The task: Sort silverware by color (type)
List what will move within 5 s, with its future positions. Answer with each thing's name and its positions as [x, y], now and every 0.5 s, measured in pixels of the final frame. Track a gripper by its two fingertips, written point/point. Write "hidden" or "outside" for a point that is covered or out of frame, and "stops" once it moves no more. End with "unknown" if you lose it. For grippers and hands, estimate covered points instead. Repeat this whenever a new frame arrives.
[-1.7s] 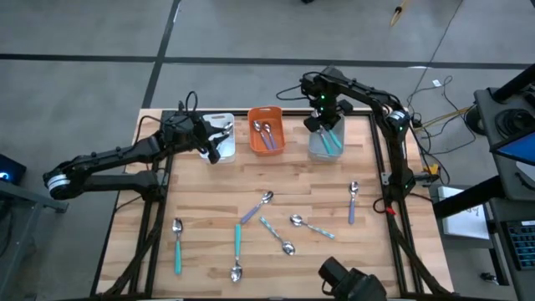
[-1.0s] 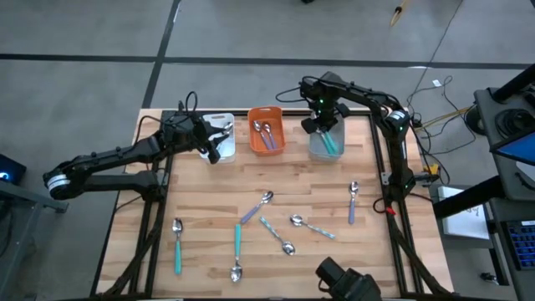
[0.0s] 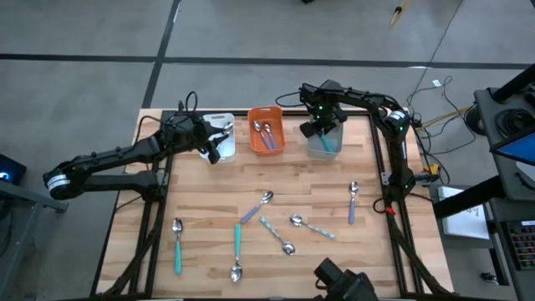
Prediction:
purple-handled spoon: [257, 207] [257, 207] [257, 207] [257, 207] [257, 207] [257, 207] [256, 207] [252, 205] [249, 203] [246, 201] [244, 198]
robot's left gripper: [226, 130]/[228, 135] [226, 131]/[228, 135] [230, 154]/[232, 157] [239, 173]/[241, 177] [248, 187]/[250, 191] [263, 198]/[265, 203] [263, 203]/[265, 208] [255, 201]/[257, 205] [250, 199]/[251, 202] [250, 196]/[250, 196] [252, 197]/[252, 197]
robot's right gripper: [319, 136]/[323, 134] [315, 126]/[320, 123] [300, 122]/[304, 118] [292, 134]/[294, 128] [293, 145]/[295, 139] [292, 144]/[294, 139] [292, 144]/[294, 140] [292, 144]/[294, 140] [291, 152]/[291, 149] [290, 157]/[291, 153] [290, 159]/[290, 156]

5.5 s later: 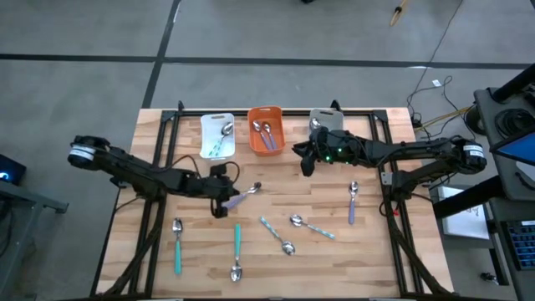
purple-handled spoon: [242, 196] [242, 196] [242, 196] [242, 196] [243, 196] [244, 196] [243, 179] [239, 163] [235, 158] [231, 155] [229, 153]
robot's left gripper: [239, 193]/[239, 193] [242, 199]/[242, 199] [246, 200]/[246, 202] [243, 193]/[244, 200] [242, 194]/[244, 201] [244, 197]/[244, 198] [247, 183]/[248, 184] [239, 158]/[240, 159] [237, 155]/[237, 156] [227, 147]/[228, 147] [231, 149]/[232, 150]
robot's right gripper: [291, 148]/[292, 146] [291, 148]/[292, 146] [292, 150]/[294, 147] [292, 150]/[294, 147] [293, 152]/[295, 148] [293, 152]/[295, 148] [289, 153]/[291, 150] [264, 148]/[267, 144] [243, 151]/[246, 145] [242, 147]/[244, 142] [234, 141]/[237, 136]

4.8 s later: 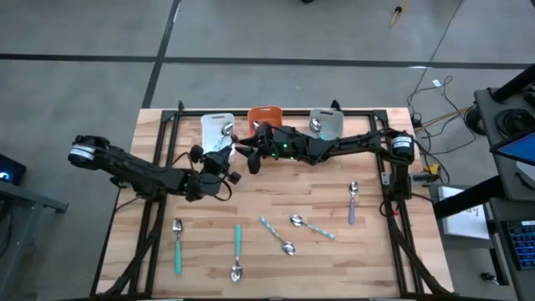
purple-handled spoon: [228, 153] [232, 154] [243, 158] [255, 164] [258, 168] [256, 168] [253, 159] [251, 157] [250, 156] [249, 153] [255, 144]
robot's left gripper: [229, 147]/[230, 147] [232, 150]/[233, 150] [237, 153]/[239, 155] [250, 171]/[252, 178] [261, 170]/[264, 180] [262, 172]/[262, 172] [253, 153]/[253, 154] [244, 144]/[245, 145] [245, 145]/[246, 146] [246, 146]/[247, 147] [242, 141]/[247, 148]
robot's right gripper: [235, 147]/[238, 141] [235, 137]/[238, 134] [238, 141]/[238, 141] [252, 159]/[252, 158] [250, 165]/[250, 165] [250, 165]/[249, 163] [251, 142]/[253, 135] [245, 151]/[248, 145] [236, 147]/[239, 141] [234, 145]/[235, 142] [244, 128]/[245, 128]

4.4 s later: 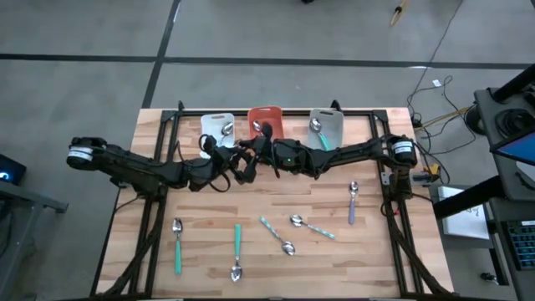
purple-handled spoon: [248, 155] [254, 146] [260, 137] [264, 131] [266, 131] [266, 132] [265, 133] [265, 134] [264, 135] [260, 135] hidden
robot's left gripper: [246, 146]/[246, 147] [245, 145]/[248, 149] [228, 132]/[236, 143] [218, 129]/[227, 139] [219, 129]/[227, 139] [219, 129]/[227, 139] [219, 129]/[227, 139] [219, 129]/[227, 139] [219, 129]/[227, 139] [219, 129]/[227, 139] [226, 145]/[233, 155]
robot's right gripper: [233, 147]/[235, 142] [239, 135]/[240, 135] [253, 119]/[253, 119] [260, 128]/[260, 128] [261, 122]/[261, 122] [263, 117]/[264, 117] [260, 122]/[261, 121] [262, 126]/[262, 126] [260, 127]/[262, 126] [256, 122]/[261, 120] [259, 145]/[262, 140]

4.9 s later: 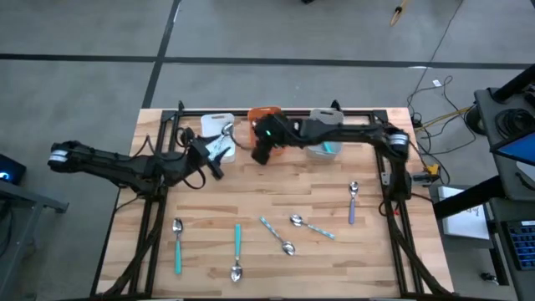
robot's left gripper: [222, 136]/[229, 146] [226, 205]/[231, 209] [201, 230]/[209, 234] [174, 235]/[183, 238] [169, 235]/[181, 238] [174, 236]/[183, 238] [183, 238]/[183, 238] [195, 237]/[195, 238] [223, 203]/[223, 203] [240, 163]/[240, 163] [234, 162]/[234, 162]
robot's right gripper: [256, 140]/[259, 135] [270, 139]/[272, 134] [275, 138]/[277, 133] [274, 139]/[276, 134] [274, 139]/[276, 135] [275, 140]/[277, 136] [278, 142]/[279, 139] [281, 141]/[283, 137] [274, 148]/[275, 144] [252, 153]/[255, 146] [243, 156]/[246, 147]

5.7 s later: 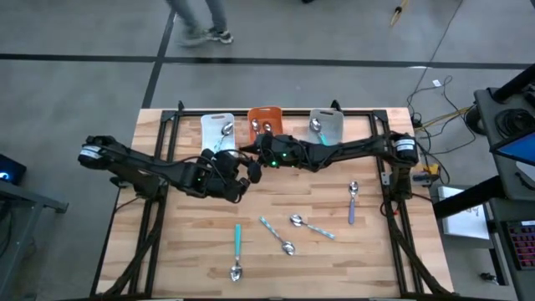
teal-handled spoon: hidden hidden hidden hidden [252, 185] [252, 185] [249, 182] [260, 167] [286, 144] [312, 120] [320, 122]
robot's left gripper: [239, 162]/[239, 162] [240, 161]/[240, 161] [240, 160]/[240, 160] [219, 171]/[219, 171] [207, 150]/[207, 150] [198, 139]/[198, 139] [194, 140]/[194, 140] [192, 137]/[192, 137] [192, 137]/[192, 137] [194, 146]/[194, 146] [195, 146]/[195, 146]
robot's right gripper: [236, 157]/[240, 149] [230, 153]/[234, 146] [235, 152]/[235, 152] [245, 170]/[245, 170] [242, 183]/[241, 182] [248, 189]/[245, 183] [246, 187]/[244, 183] [246, 185]/[246, 184] [262, 148]/[262, 147] [306, 112]/[307, 112] [321, 120]/[322, 120]

